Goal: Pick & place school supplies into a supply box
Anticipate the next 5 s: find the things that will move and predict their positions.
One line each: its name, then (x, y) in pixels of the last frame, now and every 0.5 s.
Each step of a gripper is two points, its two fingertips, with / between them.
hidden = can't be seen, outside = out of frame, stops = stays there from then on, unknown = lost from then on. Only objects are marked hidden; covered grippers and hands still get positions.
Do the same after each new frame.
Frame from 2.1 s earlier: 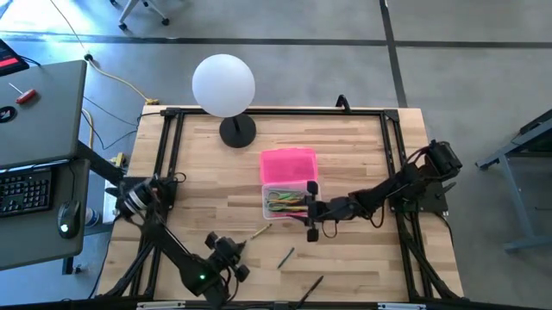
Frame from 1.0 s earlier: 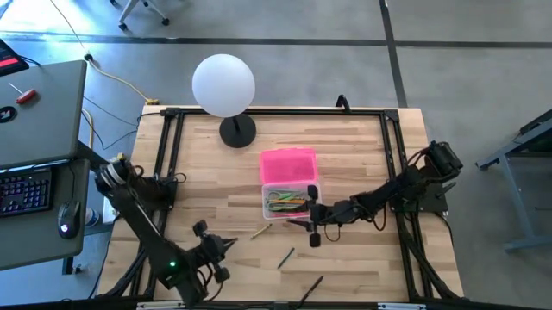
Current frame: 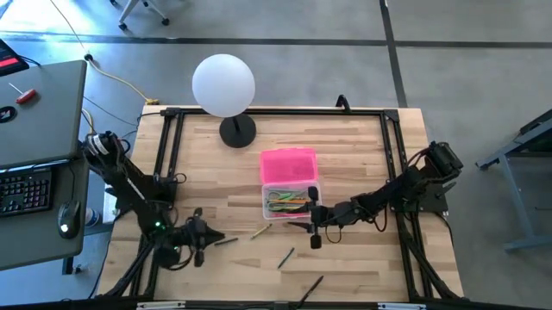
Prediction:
robot's left gripper: (225, 235)/(225, 238) (232, 231)/(232, 234) (233, 232)/(233, 236) (233, 232)/(233, 236) (233, 231)/(234, 235) (233, 230)/(234, 235) (235, 235)/(235, 246) (236, 231)/(237, 240) (234, 231)/(235, 237) (237, 230)/(237, 232) (277, 223)/(278, 226)

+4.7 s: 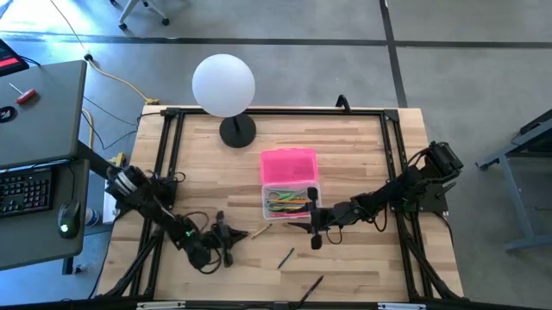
supply box with pink lid: (290, 183) (291, 177) (292, 171) stops
teal crayon: (285, 258) (285, 258) (285, 258) (285, 258) (285, 258) (285, 258) (285, 258) (285, 258) (285, 258) (283, 255) (291, 244)
pink marker: (292, 214) hidden hidden (288, 201) stops
robot's left gripper: (247, 232)/(248, 235) (289, 205)/(290, 208) (305, 200)/(305, 202) (298, 186)/(298, 188) (306, 186)/(308, 196) (303, 188)/(303, 198) (259, 185)/(263, 194) (243, 208)/(249, 215) (245, 210)/(250, 218) stops
robot's right gripper: (288, 223)/(287, 215) (292, 229)/(292, 222) (305, 240)/(303, 232) (306, 242)/(305, 234) (306, 242)/(305, 234) (304, 241)/(303, 233) (302, 238)/(301, 230) (293, 258)/(290, 251) (286, 264)/(282, 258) (286, 260)/(283, 257) (285, 251)/(285, 250)

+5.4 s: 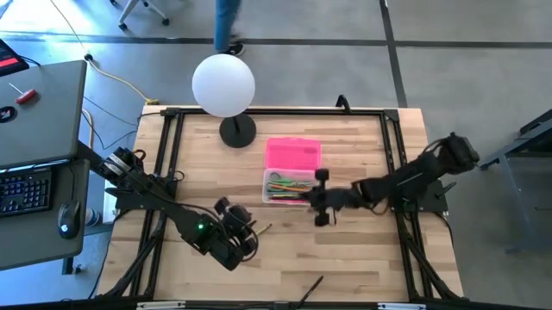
teal crayon: (305, 196) (293, 187) stops
robot's left gripper: (251, 213)/(257, 221) (254, 222)/(259, 230) (252, 228)/(257, 235) (265, 226)/(270, 234) (265, 226)/(269, 234) (268, 228)/(271, 236) (263, 228)/(265, 236) (264, 226)/(266, 234) (265, 225)/(266, 229) (268, 227)/(269, 230) (285, 217)/(285, 221)
robot's right gripper: (299, 195)/(299, 195) (293, 188)/(293, 187) (291, 188)/(291, 186) (291, 192)/(291, 189) (290, 193)/(290, 190) (290, 193)/(290, 190) (290, 193)/(290, 190) (290, 193)/(290, 190) (287, 198)/(287, 196) (307, 262)/(305, 258) (310, 264)/(308, 260)

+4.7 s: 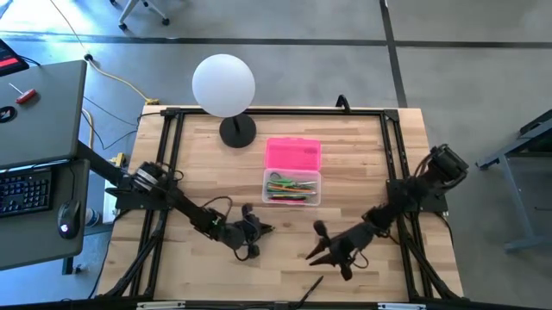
black pen: (310, 290) (310, 290) (310, 290) (310, 290) (310, 290) (307, 291) (306, 287) (306, 248) (300, 189) (298, 179) (298, 177)
robot's left gripper: (271, 228)/(272, 230) (292, 203)/(293, 207) (299, 184)/(299, 188) (297, 184)/(299, 190) (309, 179)/(312, 191) (328, 202)/(321, 211) (299, 190)/(287, 204) (260, 203)/(251, 221) (253, 214)/(247, 232) (252, 221)/(247, 238) (257, 219)/(254, 236)
robot's right gripper: (309, 265)/(307, 261) (312, 265)/(309, 262) (314, 279)/(312, 275) (307, 290)/(305, 287) (314, 292)/(311, 289) (313, 286)/(310, 283) (309, 287)/(309, 287) (307, 255)/(307, 255) (298, 188)/(298, 187) (299, 181)/(301, 177) (299, 178)/(301, 171)

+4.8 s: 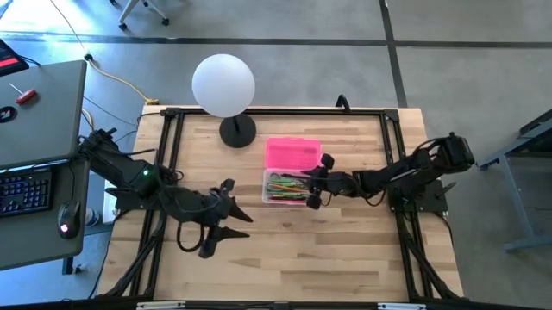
supply box with pink lid: (292, 171) (292, 171) (292, 171) (292, 171) (293, 171) (293, 170) (294, 170) (291, 178) (288, 193) (291, 200) (294, 206)
dark green crayon: (298, 183) (298, 183) (298, 183) (298, 183) (299, 183) (299, 182) (300, 182) (297, 191) (295, 206) (298, 211) hidden
yellow crayon: (302, 188) (302, 188) (302, 188) (302, 188) (302, 188) (303, 187) (303, 187) (300, 195) (298, 210) (301, 214) hidden
teal crayon: (293, 188) (293, 188) (293, 188) (293, 188) (293, 187) (294, 186) (295, 186) (292, 195) (290, 210) (292, 214) hidden
black pen: (298, 177) (298, 177) (298, 177) (298, 177) (299, 176) (299, 176) (300, 177) (297, 185) (295, 200) (297, 206) hidden
pink marker: (288, 201) (288, 201) (288, 201) (288, 201) (288, 200) (289, 199) (288, 200) (287, 210) (286, 225) (290, 231) (294, 236)
robot's left gripper: (253, 220)/(249, 236) (265, 215)/(265, 231) (238, 151)/(245, 164) (239, 152)/(248, 163) (241, 153)/(250, 164) (241, 152)/(250, 163) (240, 152)/(249, 163) (240, 152)/(249, 163) (243, 152)/(252, 162) (265, 185)/(271, 196) (282, 209)/(286, 221)
robot's right gripper: (298, 180)/(300, 174) (303, 164)/(306, 158) (313, 148)/(316, 143) (311, 144)/(313, 140) (313, 142)/(315, 137) (315, 142)/(316, 140) (315, 142)/(315, 142) (316, 141)/(316, 141) (310, 160)/(310, 159) (318, 167)/(318, 167) (317, 173)/(317, 173)

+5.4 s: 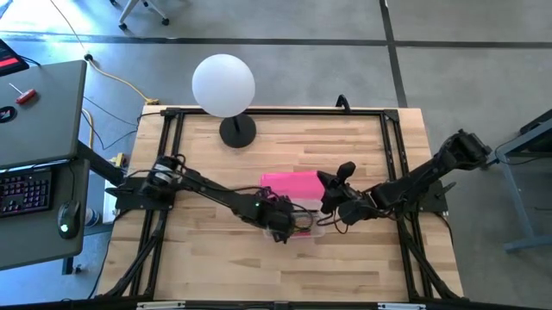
supply box with pink lid: (293, 205) (293, 204) (296, 198) (296, 195) (295, 195) (294, 195) (294, 195) (291, 192) (287, 192) (283, 195) (279, 197)
pink marker: (292, 233) (289, 230) hidden hidden hidden (276, 221) (276, 221) (271, 219) hidden hidden hidden
robot's left gripper: (279, 206)/(283, 216) (276, 195)/(282, 205) (281, 191)/(287, 201) (270, 207)/(274, 219) (253, 221)/(258, 232) (257, 222)/(262, 233) (257, 215)/(262, 225) (256, 212)/(261, 222) (258, 206)/(263, 216) (263, 201)/(269, 211) (263, 204)/(269, 215)
robot's right gripper: (318, 174)/(318, 174) (318, 183)/(318, 183) (317, 192)/(317, 192) (328, 186)/(328, 186) (340, 177)/(340, 177) (339, 169)/(339, 169) (339, 173)/(339, 173) (327, 174)/(327, 174) (315, 175)/(315, 175) (306, 185)/(306, 185) (306, 192)/(306, 192)

